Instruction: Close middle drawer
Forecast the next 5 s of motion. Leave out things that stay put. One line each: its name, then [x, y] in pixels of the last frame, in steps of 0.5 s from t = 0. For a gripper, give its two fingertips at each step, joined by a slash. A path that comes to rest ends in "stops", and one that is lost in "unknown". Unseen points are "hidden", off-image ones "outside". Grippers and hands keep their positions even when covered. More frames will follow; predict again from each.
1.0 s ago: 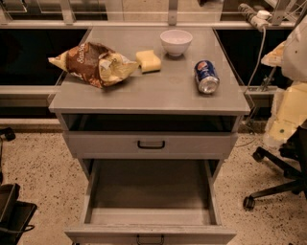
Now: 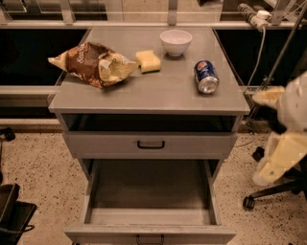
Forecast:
gripper with yellow fingers: [253, 97]/[258, 180] [222, 155]/[219, 213] [206, 189]/[204, 219] [201, 205]/[201, 215] [200, 209]/[201, 215] [196, 217]/[196, 224] [192, 222]/[193, 228] [189, 226]/[190, 232] [184, 228]/[185, 233] [182, 229]/[183, 234] [176, 231]/[177, 235]

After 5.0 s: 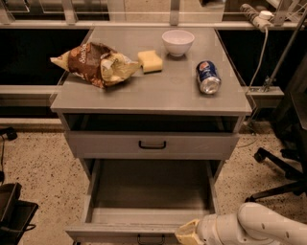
grey drawer with black handle: [151, 202] [151, 201] [152, 198] [152, 190] [152, 182] [152, 177] [152, 177] [152, 174] stops
gripper with yellow fingers: [176, 231]/[177, 235] [173, 231]/[174, 235] [167, 231]/[167, 235] [163, 224]/[164, 229] [160, 217]/[160, 222] [160, 208]/[160, 212] [167, 192]/[168, 196] [175, 183]/[175, 187] [177, 180]/[177, 184] [171, 196]/[172, 201] [166, 212]/[167, 218]

